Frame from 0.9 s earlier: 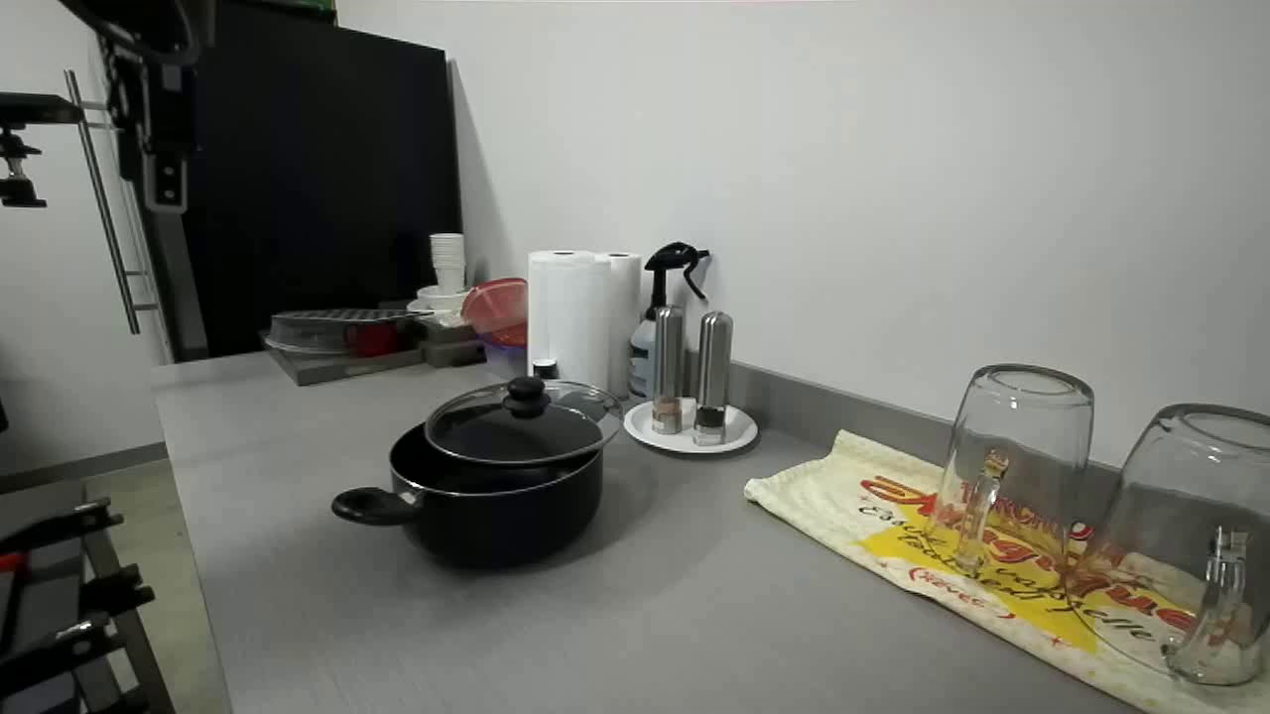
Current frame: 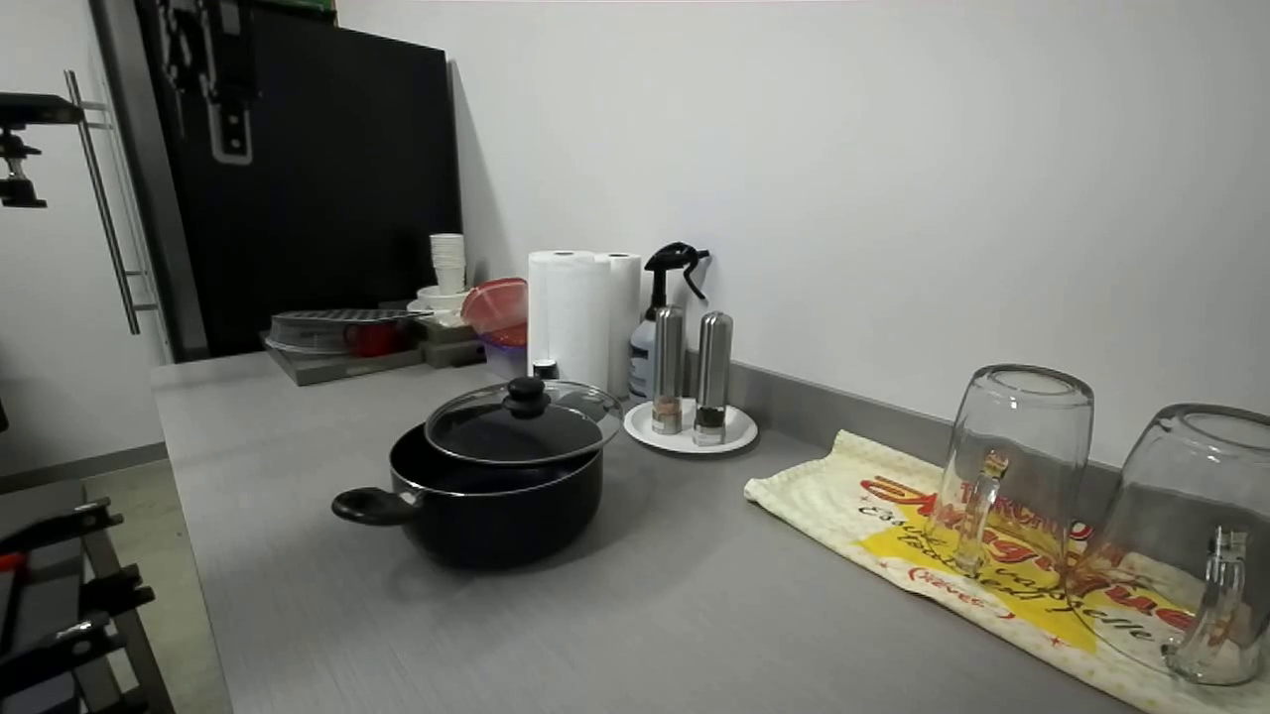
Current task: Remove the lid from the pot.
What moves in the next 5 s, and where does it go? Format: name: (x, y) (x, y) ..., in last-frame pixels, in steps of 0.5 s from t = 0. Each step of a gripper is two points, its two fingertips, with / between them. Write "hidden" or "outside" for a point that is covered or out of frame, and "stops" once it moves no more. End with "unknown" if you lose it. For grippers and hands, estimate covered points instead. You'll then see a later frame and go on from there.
gripper: (232, 158)/(204, 143) (394, 107)/(355, 105) (489, 213)/(455, 205) (511, 306)/(482, 291) (529, 332)/(504, 307) (534, 352)/(511, 324) (515, 399)/(496, 369) (512, 394)/(494, 366) (513, 397)/(498, 374) (526, 399)/(507, 373) (540, 395)/(518, 374)

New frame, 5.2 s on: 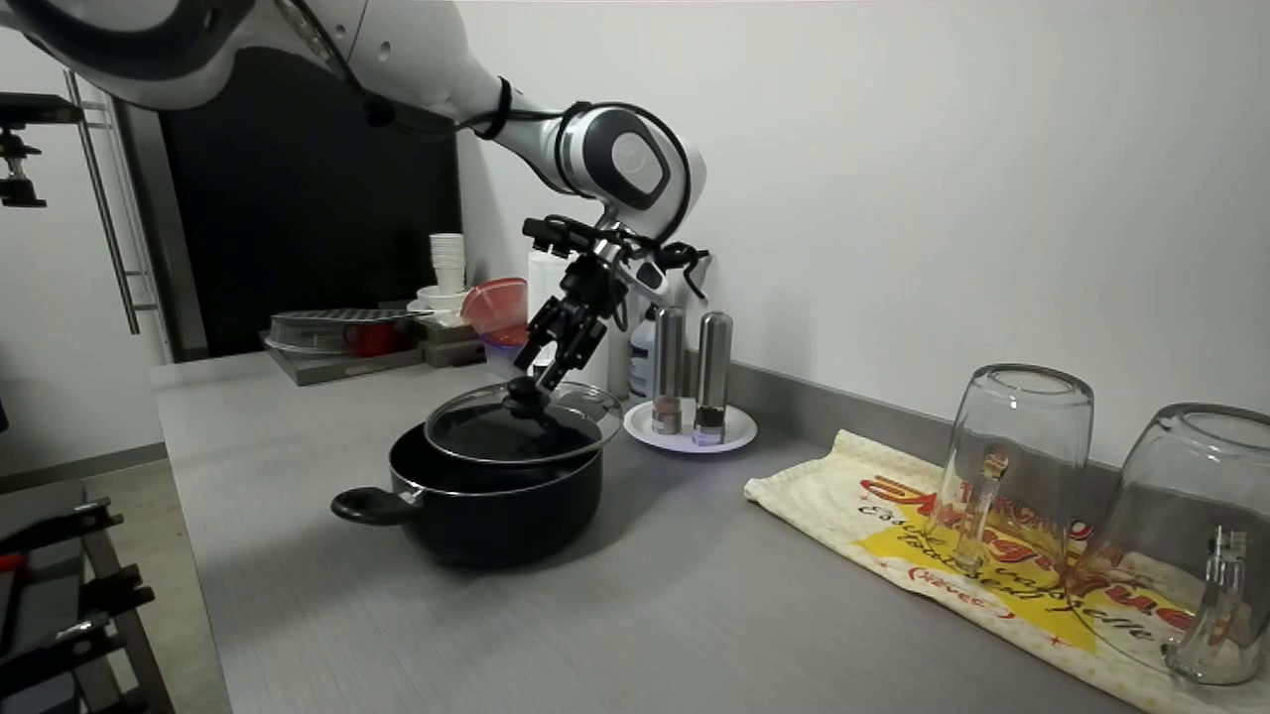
glass lid with black knob: (524, 420) (524, 421) (522, 426) (523, 407) (503, 302) (439, 252) (422, 308) (405, 365) (397, 406) (401, 423) (403, 438)
gripper: (539, 395)/(517, 374) (531, 407)/(511, 386) (519, 407)/(508, 395) (523, 389)/(511, 377) (505, 268)/(487, 262) (445, 224)/(422, 218) (419, 288)/(393, 284) (408, 373)/(382, 370) (410, 378)/(385, 375) (409, 406)/(385, 403) (413, 416)/(386, 414)

